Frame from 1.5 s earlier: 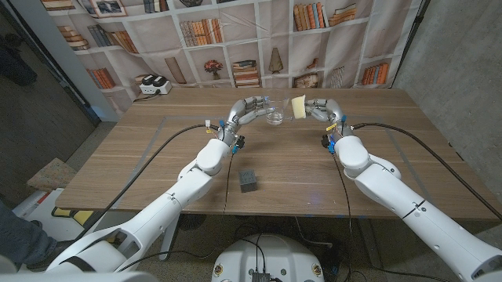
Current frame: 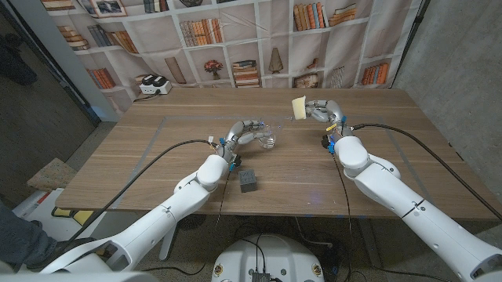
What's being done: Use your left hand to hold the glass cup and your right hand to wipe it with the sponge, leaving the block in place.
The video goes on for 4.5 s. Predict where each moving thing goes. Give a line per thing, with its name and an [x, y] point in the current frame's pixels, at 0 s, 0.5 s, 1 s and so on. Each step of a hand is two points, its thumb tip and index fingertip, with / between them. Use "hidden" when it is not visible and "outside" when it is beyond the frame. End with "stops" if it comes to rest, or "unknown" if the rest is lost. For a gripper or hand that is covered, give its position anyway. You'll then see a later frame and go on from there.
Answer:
left robot hand: [270, 134]/[264, 124] [269, 135]/[263, 125] [269, 136]/[262, 127] [267, 136]/[260, 126] [265, 135]/[259, 126] [264, 136]/[256, 128] [262, 135]/[253, 128] [257, 127]/[248, 119] [251, 115]/[242, 107] [245, 103]/[237, 95]

